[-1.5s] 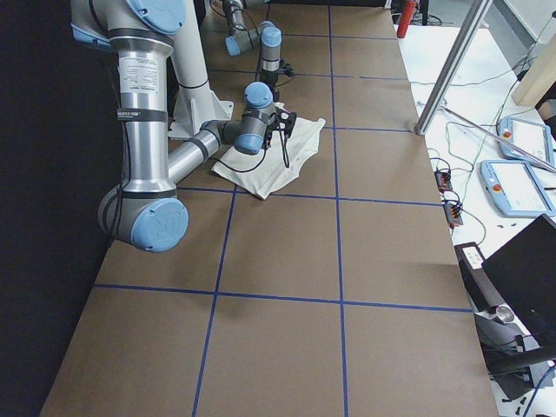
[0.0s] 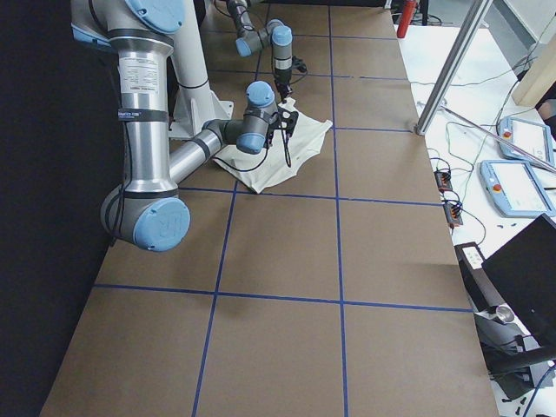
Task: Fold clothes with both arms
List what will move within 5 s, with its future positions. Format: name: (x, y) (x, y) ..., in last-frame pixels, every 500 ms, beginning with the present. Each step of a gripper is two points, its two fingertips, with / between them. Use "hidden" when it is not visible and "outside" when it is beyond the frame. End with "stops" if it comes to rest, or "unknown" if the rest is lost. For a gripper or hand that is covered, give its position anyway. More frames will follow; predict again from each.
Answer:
cream cloth garment: (276, 147) (293, 138) (309, 130) (314, 128) stops
robot's left gripper: (283, 103)/(284, 103) (319, 97)/(319, 98) (349, 102)/(350, 102) (358, 103)/(358, 104) (359, 103)/(360, 103) (360, 96)/(366, 100) (348, 80)/(356, 88) (330, 65)/(336, 71) (325, 61)/(331, 67) stops
robot's right gripper: (277, 124)/(271, 144) (280, 124)/(273, 145) (282, 125)/(275, 145) (283, 126)/(276, 147) (284, 128)/(277, 148) (286, 132)/(280, 152) (285, 130)/(281, 147) (275, 122)/(273, 136) (272, 129)/(269, 141) (271, 134)/(269, 145) (270, 137)/(269, 148)

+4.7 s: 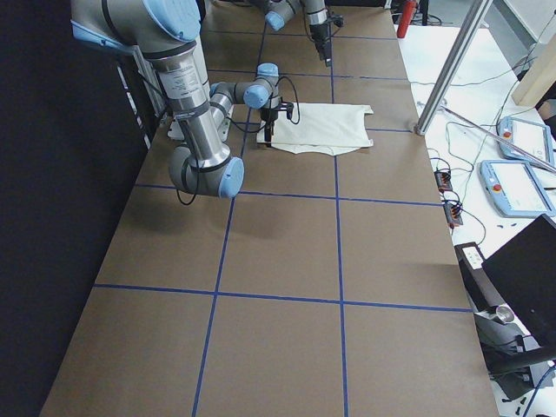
robot's left gripper: (323, 61)/(329, 67) (323, 61)/(329, 67) (322, 62)/(327, 69) (321, 63)/(327, 70) (320, 64)/(325, 70) (319, 64)/(325, 70) (314, 67)/(319, 74) (281, 90)/(287, 96) (269, 99)/(274, 106) (267, 101)/(272, 107) (264, 103)/(268, 109)
robot's right gripper: (271, 136)/(269, 147) (270, 138)/(269, 149) (271, 139)/(270, 150) (272, 145)/(271, 154) (277, 150)/(276, 160) (284, 137)/(284, 148) (295, 125)/(296, 139) (294, 113)/(295, 128) stops

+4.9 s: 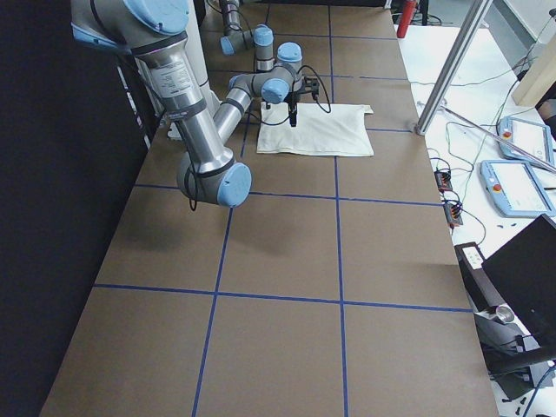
robot's right gripper: (293, 110)/(294, 126) (293, 110)/(294, 126) (293, 110)/(293, 126) (292, 110)/(291, 127) (284, 112)/(275, 126) (277, 129)/(264, 141) (269, 133)/(256, 145) (269, 137)/(256, 148) (268, 140)/(255, 151) stops

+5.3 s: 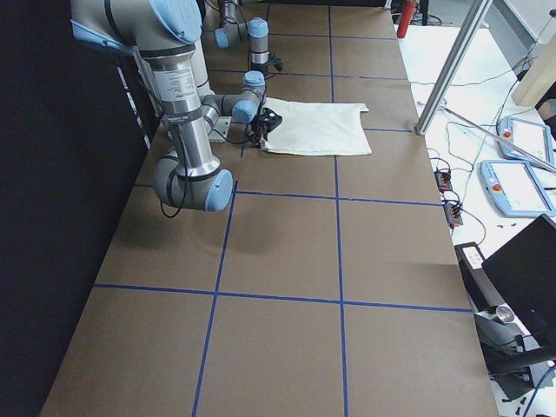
cream cloth garment: (313, 129) (315, 128) (310, 127) (304, 126) (298, 124) (305, 125) (310, 126) (316, 127) (323, 129) stops
robot's left gripper: (261, 102)/(261, 102) (261, 102)/(261, 102) (260, 97)/(260, 97) (245, 91)/(245, 91) (243, 89)/(243, 90) (269, 82)/(269, 83) (301, 84)/(302, 85) (317, 93)/(317, 94) (323, 95)/(323, 95) (324, 97)/(325, 97) (331, 92)/(333, 94)
robot's right gripper: (265, 142)/(258, 147) (265, 140)/(265, 140) (264, 133)/(264, 133) (248, 123)/(248, 123) (249, 120)/(248, 120) (276, 118)/(276, 118) (306, 121)/(305, 121) (323, 129)/(322, 130) (332, 136)/(332, 137) (339, 130)/(339, 131) (350, 126)/(340, 134)

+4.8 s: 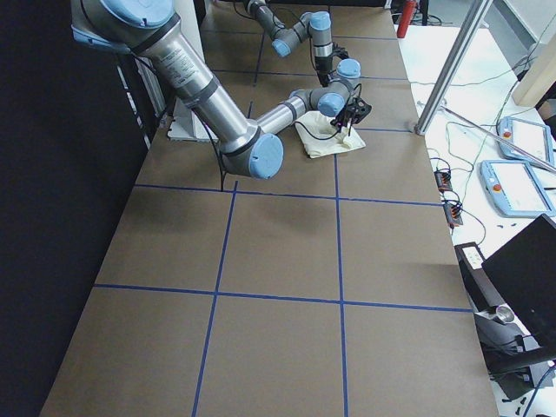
robot's left gripper: (327, 95)/(328, 96) (335, 87)/(340, 93) (325, 93)/(332, 97) (330, 76)/(336, 78) (346, 37)/(348, 43) outside/(343, 3) outside outside stops
robot's right gripper: (344, 127)/(340, 131) (354, 125)/(340, 137) (356, 128)/(344, 142) (365, 153)/(359, 171) (364, 214)/(368, 236) (338, 270)/(345, 298) (330, 274)/(334, 307) (316, 269)/(317, 301) (311, 267)/(309, 299) stops

